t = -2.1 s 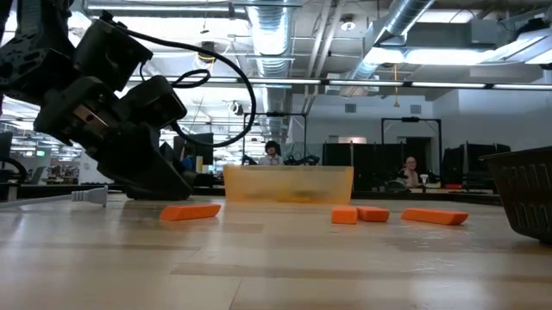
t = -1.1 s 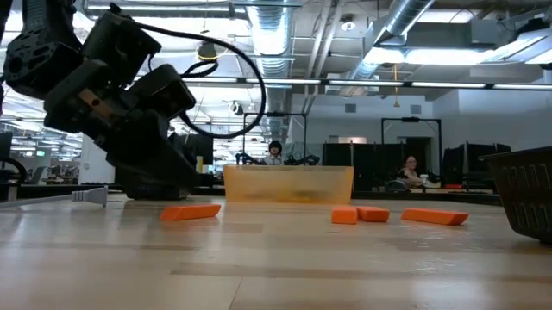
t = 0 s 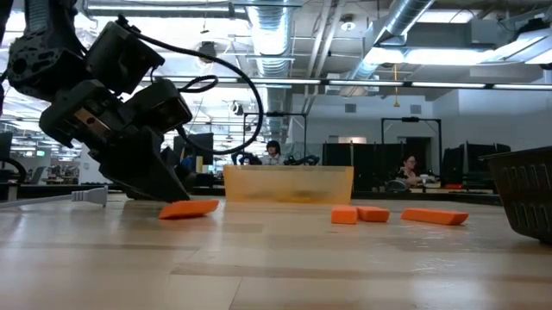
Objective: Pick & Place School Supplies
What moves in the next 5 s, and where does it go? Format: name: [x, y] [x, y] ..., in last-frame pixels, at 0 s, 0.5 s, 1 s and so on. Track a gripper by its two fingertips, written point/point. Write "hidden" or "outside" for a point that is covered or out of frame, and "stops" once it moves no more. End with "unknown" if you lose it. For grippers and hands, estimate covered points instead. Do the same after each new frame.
orange eraser: [189, 209] [195, 210] [201, 212] [203, 212] [203, 212] [202, 212] [201, 212] [199, 210] [195, 206] [202, 211] [204, 212]
robot's left gripper: [180, 214]/[180, 214] [165, 227]/[165, 227] [197, 186]/[196, 186] [197, 188]/[197, 188] [199, 193]/[199, 193] [208, 206]/[208, 206] [204, 203]/[203, 202] [177, 223]/[177, 223] [176, 223]/[175, 223] [172, 227]/[172, 227] [190, 202]/[190, 202]

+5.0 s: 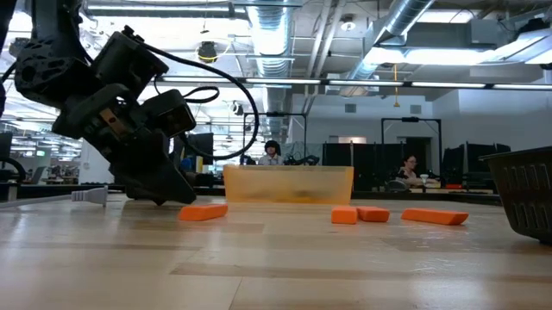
robot's left gripper: [190, 202]/[190, 202] [199, 200]/[199, 199] [198, 200]/[198, 199] [204, 195]/[204, 195] [197, 217]/[197, 217] [185, 221]/[185, 221] [183, 228]/[183, 228] [184, 231]/[184, 230] [177, 232]/[177, 232] [170, 236]/[170, 236] [154, 154]/[154, 154]

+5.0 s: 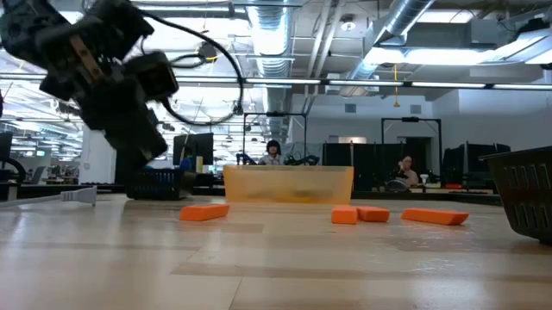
orange eraser: [372, 214] [372, 214] [372, 214] [372, 214] [372, 214] [372, 214] [372, 214] [365, 214] [361, 214] stops
orange eraser: [434, 216] [434, 216] [434, 216] [434, 216] [428, 216] [424, 216] [424, 217] [400, 206] [389, 201] [395, 207] [400, 212]
robot's left gripper: [154, 154]/[154, 154] [154, 113]/[154, 112] [158, 112]/[157, 112] [163, 115]/[163, 115] [162, 128]/[162, 128] [159, 137]/[159, 137] [161, 134]/[161, 133] [160, 131]/[160, 130] [165, 126]/[165, 126] [169, 122]/[169, 122] [164, 120]/[164, 119]
robot's right gripper: outside [379, 110]/[384, 116] [439, 188]/[443, 194] [435, 203]/[439, 209] [422, 216]/[427, 222] [416, 222]/[422, 229] [430, 232]/[433, 237] [402, 199]/[402, 199] [371, 126]/[371, 126] [380, 150]/[394, 169] [369, 183]/[399, 204]

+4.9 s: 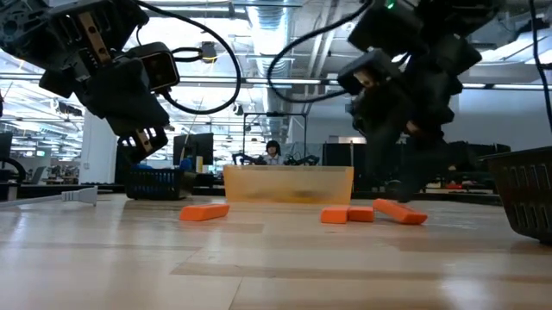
orange eraser: [400, 212] [400, 212] [400, 212] [400, 212] [401, 212] [401, 213] [388, 204] [366, 193] [360, 204] [358, 209] [358, 209]
robot's left gripper: [167, 121]/[167, 120] [158, 118]/[158, 118] [153, 116]/[153, 116] [148, 116]/[148, 116] [135, 128]/[135, 128] [115, 151]/[115, 150] [118, 144]/[118, 143] [126, 135]/[126, 135] [156, 129]/[156, 129] [162, 134]/[162, 133] [160, 136]/[160, 136]
robot's right gripper: [369, 178]/[399, 202] [379, 183]/[407, 197] [382, 183]/[413, 197] [382, 190]/[414, 203] [375, 212]/[409, 223] [394, 226]/[398, 227] [374, 203]/[374, 203] [388, 107]/[388, 108] [369, 111]/[380, 121] [336, 177]/[346, 183] [340, 193]/[350, 197]

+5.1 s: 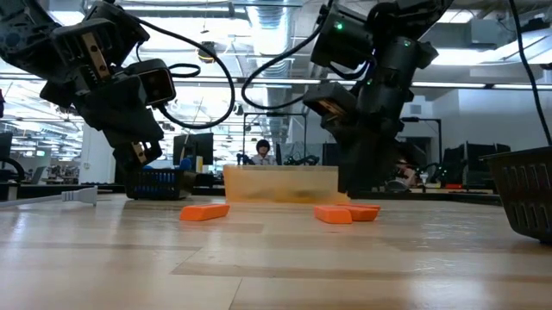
robot's left gripper: [160, 136]/[160, 136] [160, 136]/[160, 136] [160, 137]/[160, 136] [160, 137]/[160, 136] [160, 137]/[160, 136] [160, 137]/[160, 137] [160, 137]/[159, 137] [158, 138]/[158, 138] [152, 139]/[151, 139] stops
robot's right gripper: [342, 193]/[348, 196] [354, 198]/[354, 198] [360, 203]/[360, 203] [361, 208]/[361, 208] [367, 211]/[367, 211] [377, 220]/[377, 220] [387, 196]/[387, 196] [360, 142]/[378, 153] [361, 174]/[380, 180] [356, 184]/[374, 190] [350, 196]/[367, 200]

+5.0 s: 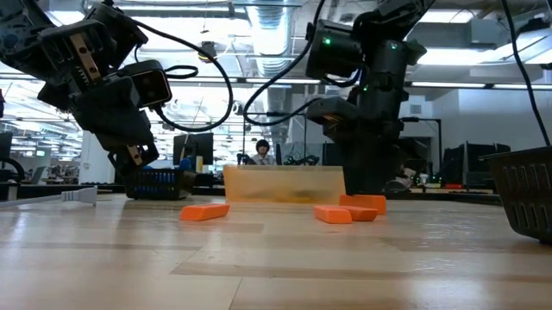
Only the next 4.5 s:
orange eraser: [362, 204] [364, 204] [360, 189] [380, 117] [519, 72] hidden hidden hidden hidden hidden
robot's left gripper: [150, 139]/[150, 139] [150, 139]/[150, 139] [150, 139]/[149, 139] [150, 139]/[150, 139] [152, 139]/[152, 139] [154, 138]/[153, 136] [201, 95]/[200, 88] outside [192, 102]/[191, 99] [211, 153]/[211, 153]
robot's right gripper: [350, 196]/[367, 200] [357, 206]/[371, 209] [350, 200]/[352, 201] [367, 108]/[368, 110] outside outside [414, 58]/[430, 73] [344, 94]/[348, 101] [306, 101]/[311, 113] [328, 78]/[332, 88]

